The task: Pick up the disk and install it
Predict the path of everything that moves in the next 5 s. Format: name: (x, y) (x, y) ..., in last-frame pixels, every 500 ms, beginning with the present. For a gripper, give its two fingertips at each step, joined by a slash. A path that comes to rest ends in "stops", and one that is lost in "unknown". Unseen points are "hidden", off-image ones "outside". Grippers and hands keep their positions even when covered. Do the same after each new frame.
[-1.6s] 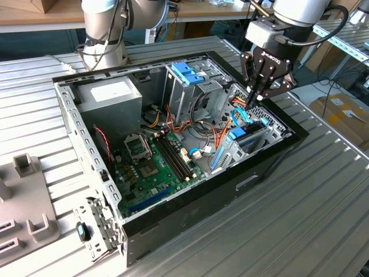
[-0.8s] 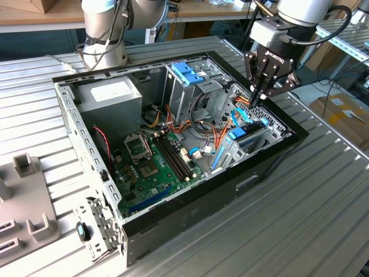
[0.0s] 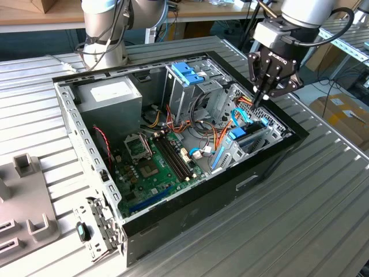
black power connector with coloured wires: (253, 108) (254, 109) (254, 109) (255, 110) (255, 111) (255, 113) (256, 114) (256, 115) (256, 116) stops
gripper: (258, 102)/(260, 104) (258, 102)/(260, 104) (258, 103)/(260, 104) (259, 103)/(261, 105) (260, 104)/(262, 105) (260, 104)/(262, 106) (260, 105)/(262, 107) (261, 107)/(263, 109) (259, 110)/(261, 112) stops

